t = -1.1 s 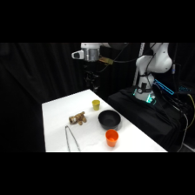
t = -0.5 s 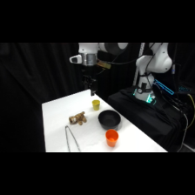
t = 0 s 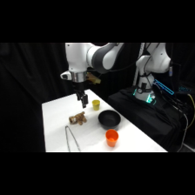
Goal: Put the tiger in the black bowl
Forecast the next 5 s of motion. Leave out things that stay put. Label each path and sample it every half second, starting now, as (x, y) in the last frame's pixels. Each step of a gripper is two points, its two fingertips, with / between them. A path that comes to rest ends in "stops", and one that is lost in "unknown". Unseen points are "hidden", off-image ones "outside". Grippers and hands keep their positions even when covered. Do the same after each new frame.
brown plush tiger: (78, 119) (78, 119) (78, 119) (78, 119) (78, 119) (78, 118) (77, 117) (80, 110) (87, 103) (101, 104) (113, 112)
robot gripper: (84, 107)/(79, 100) (80, 118)/(77, 110) (81, 123)/(77, 114) (81, 124)/(78, 116) (81, 122)/(79, 117) (81, 120)/(79, 117) (80, 118)/(79, 116) (83, 110)/(81, 109) (91, 102)/(90, 101) (105, 103)/(103, 102) (116, 109)/(113, 108)

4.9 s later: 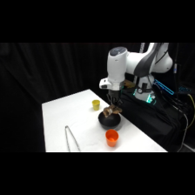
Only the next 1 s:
brown plush tiger: (112, 111) (114, 117) (110, 118)
robot gripper: (115, 108)/(113, 108) (116, 115)/(113, 114) (118, 116)/(107, 112)

